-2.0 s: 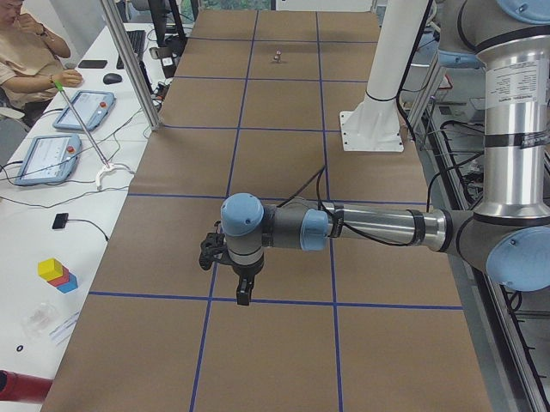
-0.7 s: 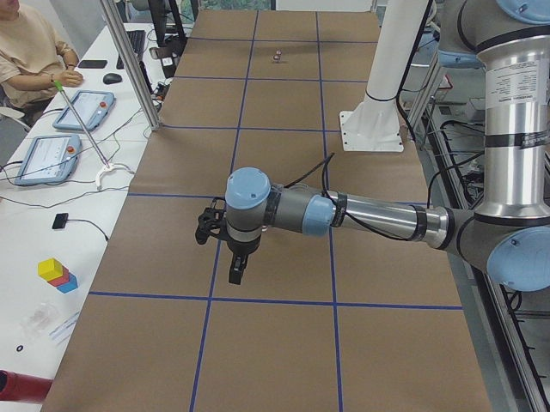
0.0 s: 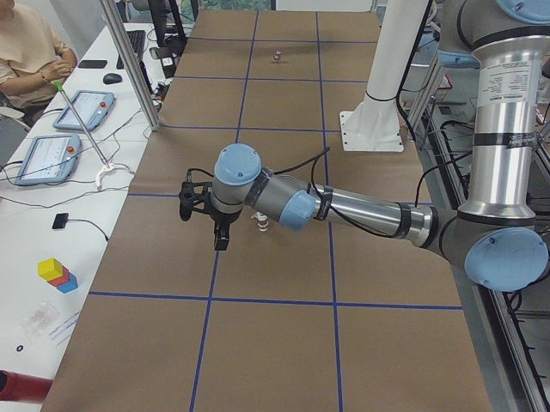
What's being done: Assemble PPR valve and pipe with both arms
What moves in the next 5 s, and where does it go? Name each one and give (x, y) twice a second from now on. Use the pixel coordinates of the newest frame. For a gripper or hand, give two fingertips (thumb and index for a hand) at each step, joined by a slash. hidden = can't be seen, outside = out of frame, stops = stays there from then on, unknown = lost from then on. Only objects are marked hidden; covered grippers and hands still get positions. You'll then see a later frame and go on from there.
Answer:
white PPR valve: (262, 221) (262, 221) (262, 221) (262, 221) (262, 221) (262, 221) (260, 212) (259, 203) (256, 190) (248, 158) (253, 143)
hand on the left: (65, 63)/(71, 68) (54, 60)/(61, 64) (44, 57)/(51, 60) (38, 55)/(46, 58) (39, 54)/(47, 58) (40, 54)/(47, 58) (38, 54)/(46, 58) (37, 55)/(45, 58) (36, 55)/(45, 58) (36, 53)/(45, 57) (32, 52)/(42, 55)
hand on the right: (59, 61)/(55, 66) (48, 57)/(43, 62) (37, 53)/(31, 58) (31, 51)/(26, 56) (32, 52)/(27, 56) (33, 52)/(28, 57) (33, 52)/(27, 56) (32, 52)/(26, 56) (31, 51)/(25, 56) stops
robot's left gripper: (218, 244)/(219, 214) (220, 209)/(231, 184) (236, 209)/(248, 189) (251, 222)/(264, 203) (255, 228)/(268, 210) (254, 229)/(266, 212) (255, 227)/(264, 215) (257, 220)/(263, 211) (251, 195)/(255, 186) (245, 163)/(246, 153) (256, 137)/(255, 130)

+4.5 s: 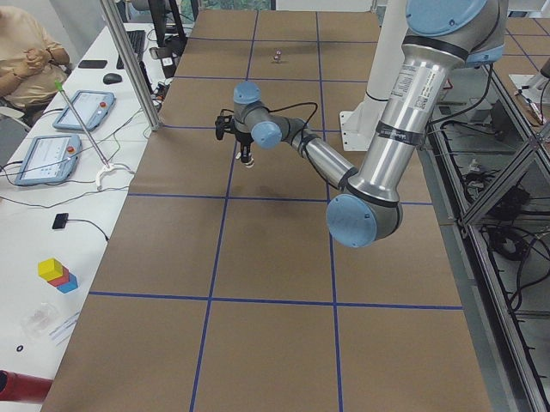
white PPR valve: (247, 158) (253, 143) (259, 129) (264, 117) (267, 119) (270, 120) (271, 121) (271, 121) (271, 121) hidden hidden
hand on the left: (36, 53)/(46, 57) (32, 52)/(42, 55) (29, 50)/(39, 54) (25, 48)/(35, 52) (21, 46)/(30, 48) (18, 44)/(25, 44) (16, 43)/(23, 42) (15, 43)/(22, 42) (18, 44)/(25, 42) (40, 46)/(47, 45) (62, 49)/(69, 48)
hand on the right: (30, 51)/(24, 54) (27, 49)/(21, 53) (25, 48)/(19, 52) (22, 47)/(16, 51) (21, 46)/(15, 46) (19, 45)/(14, 42) (19, 45)/(13, 40) (18, 45)/(12, 40) (18, 45)/(11, 40) outside outside
robot's left gripper: (245, 163)/(246, 154) (256, 138)/(255, 130) (260, 122)/(258, 116) (266, 120)/(263, 114) (270, 123)/(267, 117) (270, 124)/(268, 119) (270, 124)/(267, 117) (271, 123)/(267, 114) (273, 113)/(271, 100) (268, 127)/(271, 113) (243, 169)/(256, 153)

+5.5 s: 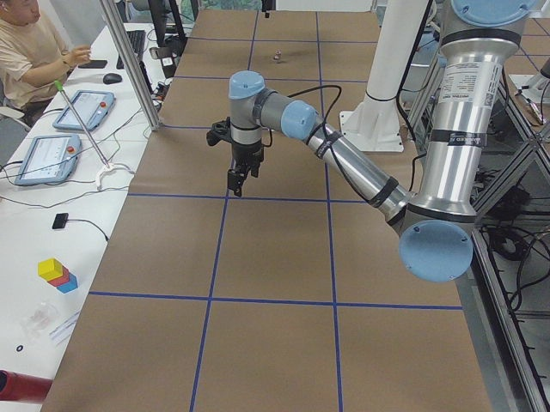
small metal pipe fitting: (278, 57) (278, 57) (278, 57) (278, 57) (278, 57) (278, 57) (277, 57) (276, 57) (274, 57) (263, 56) (259, 62)
hand on the left: (83, 51)/(90, 51) (97, 60)/(105, 63) (111, 70)/(119, 75) (114, 72)/(123, 78) (114, 72)/(123, 78) (114, 72)/(123, 78) (112, 68)/(120, 72) (109, 62)/(117, 63) (109, 55)/(116, 54) (126, 43)/(134, 43) (130, 44)/(139, 45)
robot's left gripper: (238, 196)/(254, 178) (239, 220)/(253, 200) (238, 222)/(253, 202) (238, 222)/(253, 202) (238, 222)/(253, 202) (238, 222)/(253, 202) (238, 222)/(252, 202) (238, 222)/(253, 202) (240, 225)/(254, 205) (238, 238)/(253, 217) (235, 266)/(250, 239)
robot's right gripper: (266, 19)/(263, 13) (272, 40)/(267, 33) (277, 49)/(271, 42) (278, 53)/(272, 45) (279, 58)/(273, 51) (280, 59)/(275, 52) (280, 59)/(276, 54) (278, 58)/(277, 56) (274, 58)/(272, 56) (259, 58)/(258, 56) (259, 58)/(259, 56)

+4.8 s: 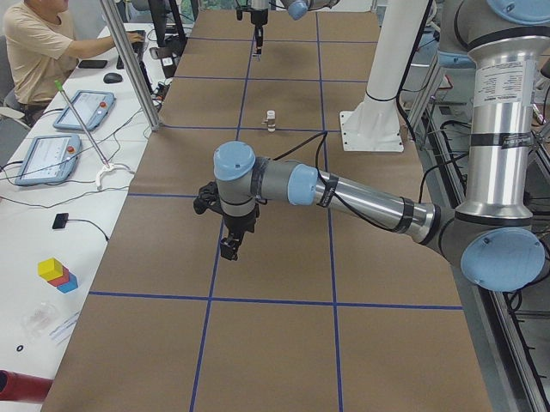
small metal pipe fitting: (257, 55) (261, 71) (265, 87) (266, 95) (268, 100) (269, 105) stops
hand on the left: (135, 37)/(143, 37) (125, 53)/(134, 55) (115, 68)/(124, 74) (112, 72)/(120, 77) (112, 71)/(120, 75) (111, 70)/(119, 74) (91, 54)/(97, 56) (46, 40)/(50, 39) outside outside outside
robot's left gripper: (234, 258)/(250, 233) (235, 268)/(251, 241) stops
robot's right gripper: (258, 55)/(258, 53) (262, 67)/(263, 65) (266, 88)/(268, 85) (267, 101)/(268, 97) (268, 104)/(270, 100) stops

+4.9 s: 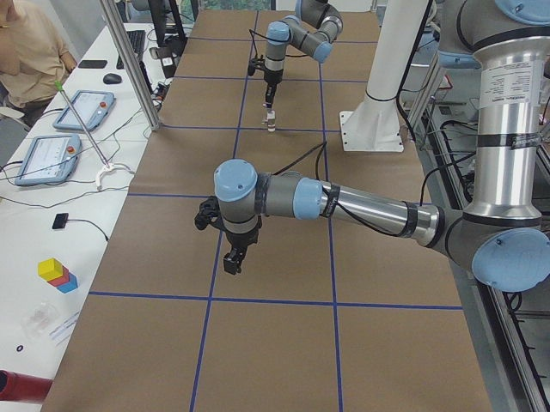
robot's right gripper: (268, 108)/(269, 104) (268, 108)/(269, 105) (268, 108)/(269, 105) (269, 109)/(270, 105) (270, 110)/(272, 106) (271, 111)/(273, 107) (271, 111)/(272, 107) (271, 111)/(272, 107) (271, 111)/(272, 107) (269, 112)/(272, 103) (262, 103)/(266, 92)

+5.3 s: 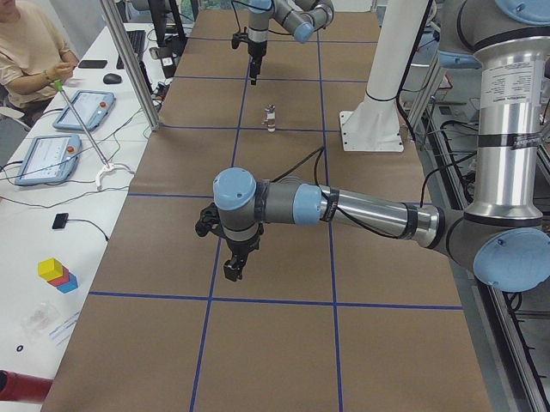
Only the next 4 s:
robot's left gripper: (239, 277)/(255, 249) (242, 286)/(255, 257) (242, 286)/(253, 257) (244, 289)/(255, 259) (251, 295)/(261, 265) (255, 298)/(264, 267) stops
robot's right gripper: (252, 85)/(256, 75) (244, 53)/(244, 44) (250, 32)/(248, 23) (269, 14)/(267, 5) (285, 6)/outside stops

